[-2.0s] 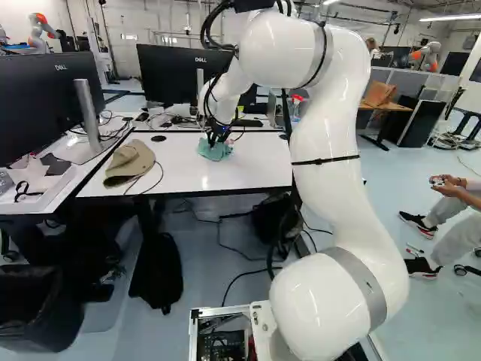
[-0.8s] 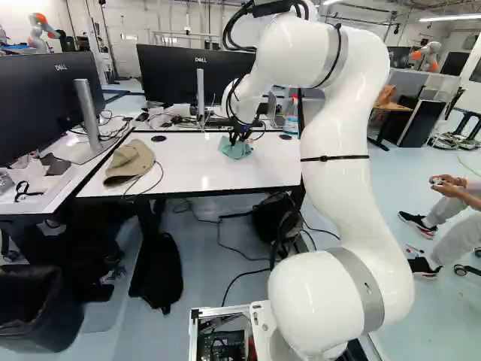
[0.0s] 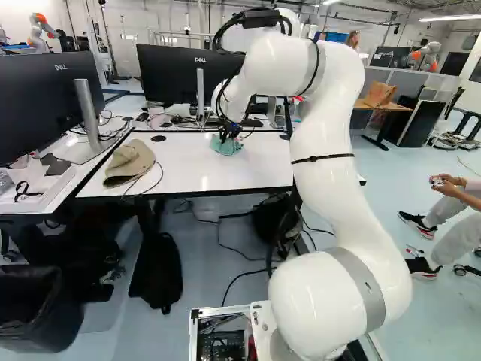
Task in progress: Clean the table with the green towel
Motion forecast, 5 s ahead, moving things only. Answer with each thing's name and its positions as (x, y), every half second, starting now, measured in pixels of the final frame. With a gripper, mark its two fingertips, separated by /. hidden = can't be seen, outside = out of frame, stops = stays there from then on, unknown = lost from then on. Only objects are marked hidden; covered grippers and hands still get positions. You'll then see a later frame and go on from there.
green towel: (225, 145) (218, 147) (218, 151) (224, 153) (230, 153) (237, 155) (244, 157) (250, 157) (248, 151) (244, 145) (235, 141)
robot's right gripper: (224, 144)/(228, 144) (216, 146)/(220, 146) (215, 151)/(219, 150) (223, 153)/(228, 152) (226, 150)/(231, 149) (233, 148)/(238, 148) (243, 152)/(247, 152) (248, 154)/(252, 154) (247, 150)/(252, 150) (242, 140)/(247, 140) (233, 137)/(237, 137)

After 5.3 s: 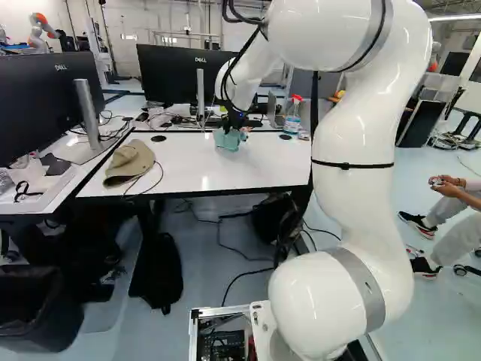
green towel: (229, 139) (219, 138) (209, 135) (206, 137) (206, 143) (206, 144) (205, 145) (207, 147) (213, 146) (219, 146) (222, 144)
robot's right gripper: (227, 135)/(231, 135) (217, 133)/(221, 133) (207, 132)/(211, 131) (204, 134)/(208, 134) (204, 140)/(208, 140) (204, 144)/(208, 143) (204, 145)/(209, 145) (201, 149)/(206, 148) (208, 150)/(212, 150) (217, 149)/(222, 149) (221, 145)/(225, 145)

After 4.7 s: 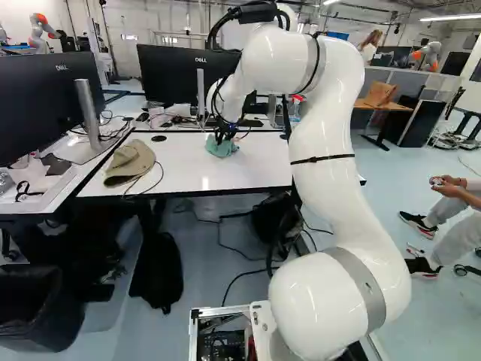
green towel: (222, 146) (222, 143) (216, 141) (209, 143) (204, 146) (208, 149) (216, 149) (225, 147) (224, 148) stops
robot's right gripper: (220, 148)/(224, 147) (221, 143)/(225, 143) (214, 142)/(218, 141) (206, 143)/(210, 143) (201, 147)/(206, 146) (206, 151)/(210, 150) (215, 150)/(220, 150) (224, 149)/(228, 148) (224, 147)/(228, 146) (219, 144)/(224, 144) (219, 149)/(224, 148)

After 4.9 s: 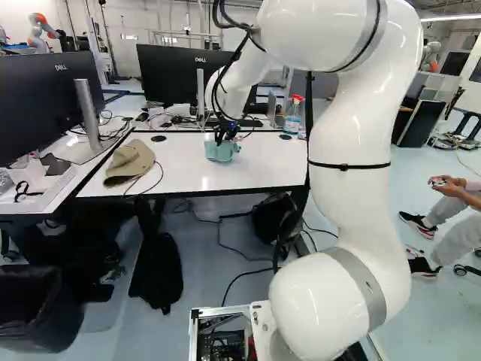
green towel: (222, 150) (223, 155) (224, 156) (225, 153) (228, 149) (235, 151) (246, 154) (255, 157) (260, 162) (265, 168) (266, 171)
robot's right gripper: (219, 148)/(224, 147) (222, 153)/(226, 152) (222, 153)/(226, 152) (222, 149)/(227, 149) (224, 144)/(229, 144) (232, 146)/(237, 146) (243, 149)/(248, 149) (253, 150)/(258, 150) (257, 150)/(262, 150) (256, 150)/(268, 150) (248, 147)/(278, 148)

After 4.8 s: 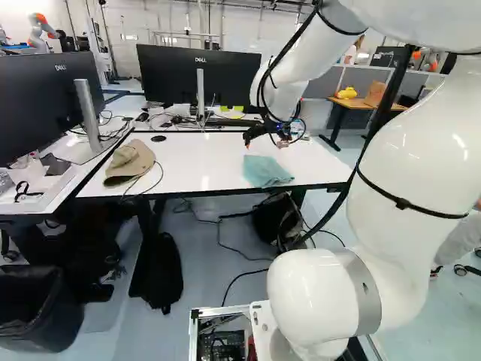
robot's right gripper: (250, 148)/(275, 149) (248, 147)/(277, 148) (246, 148)/(275, 148) (242, 150)/(272, 150) (241, 150)/(271, 150) (241, 152)/(271, 151) (242, 154)/(271, 153) (242, 157)/(272, 156) (244, 160)/(274, 159) (245, 162)/(276, 162) (246, 164)/(278, 164)

